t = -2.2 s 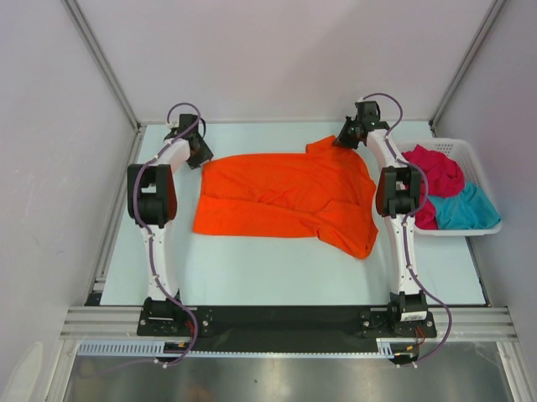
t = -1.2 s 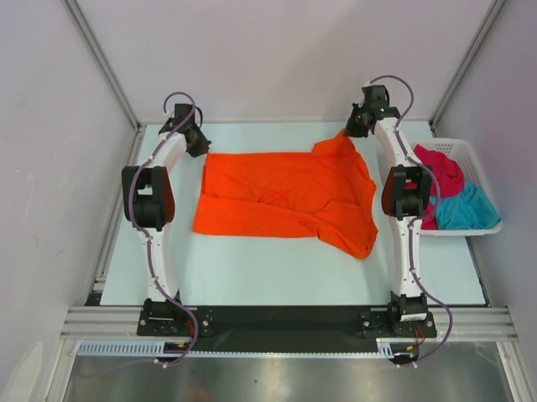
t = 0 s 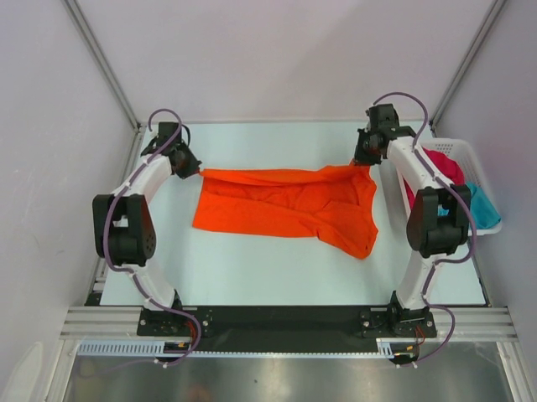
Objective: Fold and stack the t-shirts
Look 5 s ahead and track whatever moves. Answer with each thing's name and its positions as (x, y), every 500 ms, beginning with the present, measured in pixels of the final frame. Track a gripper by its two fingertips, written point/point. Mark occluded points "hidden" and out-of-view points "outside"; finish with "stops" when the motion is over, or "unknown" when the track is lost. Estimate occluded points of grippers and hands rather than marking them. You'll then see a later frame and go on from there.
orange t-shirt: (294, 203) (294, 207) (294, 209) (294, 211) stops
robot's left gripper: (197, 170)/(197, 170) (197, 181)/(197, 181) (197, 192)/(197, 192) (196, 198)/(196, 198) (194, 201)/(194, 201) (187, 201)/(191, 198) (184, 202)/(196, 193) stops
robot's right gripper: (355, 164)/(355, 164) (357, 181)/(357, 181) (359, 192)/(359, 192) (361, 200)/(361, 200) (364, 203)/(364, 203) (361, 206)/(371, 207) (353, 192)/(364, 194) (330, 198)/(339, 198) (329, 199)/(336, 199) (334, 212)/(334, 212) (331, 218)/(331, 218)

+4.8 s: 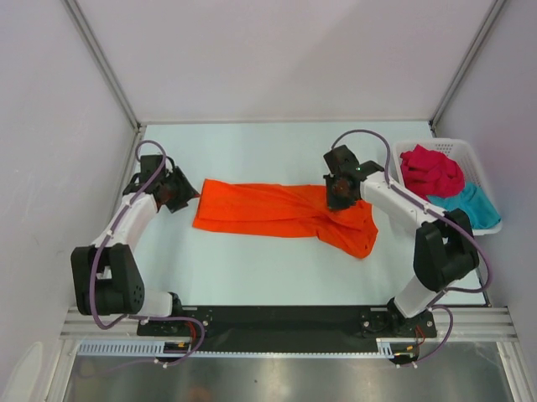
robot's right gripper: (332, 209)/(332, 209) (325, 237)/(328, 237) (322, 233)/(332, 231) (336, 216)/(346, 216) (342, 222)/(351, 221) (350, 229)/(359, 228) (351, 237)/(360, 236) (354, 211)/(363, 211) (357, 200)/(366, 201) (362, 199)/(362, 199) (370, 173)/(370, 173)

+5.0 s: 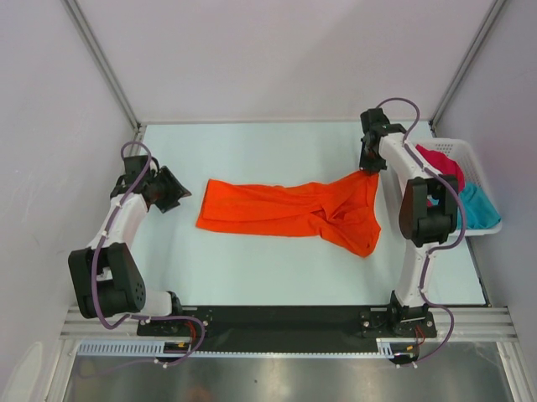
robot's left gripper: (179, 202)/(189, 193) (178, 200)/(188, 191) (177, 201)/(188, 192) (177, 201)/(187, 192) (177, 202)/(187, 193) (177, 202)/(187, 193) (177, 202)/(188, 193) (188, 204)/(199, 194) (199, 203)/(209, 195) (208, 200)/(208, 200) (204, 200)/(204, 200)
robot's right gripper: (370, 174)/(370, 174) (362, 179)/(374, 180) (351, 200)/(363, 199) (354, 213)/(355, 213) (350, 224)/(350, 224) (358, 230)/(358, 230) (356, 234)/(364, 233) (352, 220)/(360, 219) (358, 217)/(366, 217) (361, 217)/(369, 217) (362, 216)/(371, 216)

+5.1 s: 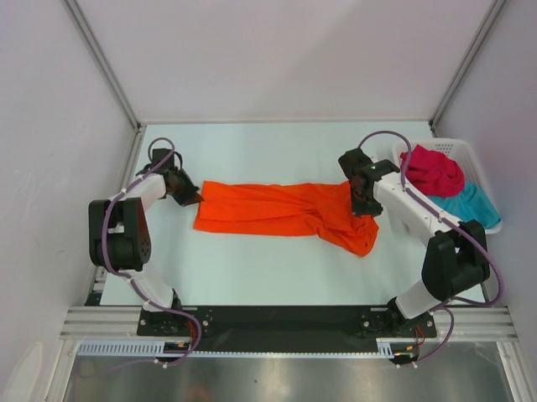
orange t-shirt: (293, 211) (287, 210) (284, 210) (284, 210) (284, 210) (283, 210) (282, 210) stops
robot's left gripper: (201, 199)/(201, 199) (195, 198)/(195, 198) (192, 193)/(192, 193) (188, 195)/(192, 191) (188, 200)/(194, 195) (191, 210)/(194, 207) (187, 207)/(187, 207) (180, 207)/(180, 207) (174, 212)/(185, 203) (175, 210)/(185, 200) (178, 205)/(188, 196)
robot's right gripper: (362, 216)/(371, 215) (361, 214)/(370, 214) (360, 213)/(368, 213) (358, 213)/(367, 212) (359, 214)/(367, 214) (358, 216)/(367, 216) (358, 215)/(367, 215) (358, 215)/(367, 215) (349, 215)/(358, 215) (330, 222)/(338, 222) (325, 213)/(333, 216)

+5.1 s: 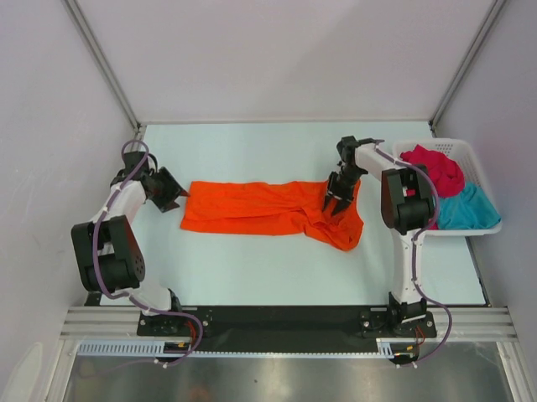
orange t-shirt: (279, 209) (282, 201) (288, 195) (291, 192) (291, 192) (291, 192) (291, 192) (293, 193) (292, 201) (290, 208) (290, 209)
robot's left gripper: (179, 205)/(188, 195) (179, 202)/(188, 192) (178, 199)/(187, 189) (195, 212)/(204, 202) (191, 217)/(200, 207) (196, 218)/(204, 210) (203, 210)/(206, 207) (218, 214)/(218, 214) (221, 245)/(221, 245) (221, 260)/(227, 254) (217, 254)/(226, 247)
robot's right gripper: (324, 211)/(332, 214) (324, 180)/(331, 183) (339, 160)/(346, 164) (328, 148)/(338, 150) (326, 170)/(336, 171) (321, 173)/(331, 174) (321, 175)/(331, 176) (323, 174)/(333, 175) (325, 171)/(335, 172) (322, 184)/(333, 186) (330, 185)/(341, 187)

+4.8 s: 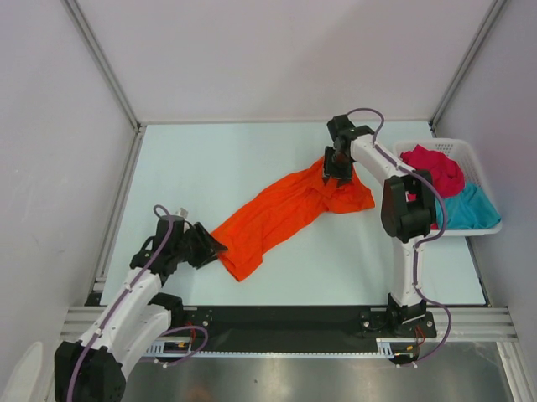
orange t-shirt: (290, 209) (290, 209) (291, 209) (291, 209) (291, 209) (291, 209) (290, 208) (290, 206) (299, 193) stops
robot's left gripper: (217, 256)/(226, 248) (217, 254)/(226, 247) (218, 253)/(226, 246) (219, 253)/(227, 246) (218, 254)/(227, 247) (217, 251)/(226, 244) (218, 251)/(227, 243) (215, 246)/(225, 239) (211, 247)/(222, 240) (212, 244)/(223, 237) (218, 236)/(228, 228)
robot's right gripper: (327, 184)/(338, 185) (333, 193)/(343, 195) (345, 195)/(345, 195) (344, 194)/(348, 195) (338, 175)/(347, 176) (350, 172)/(358, 174) (347, 174)/(347, 174) (336, 160)/(336, 160) (353, 151)/(353, 151) (345, 134)/(346, 134) (323, 137)/(331, 138)

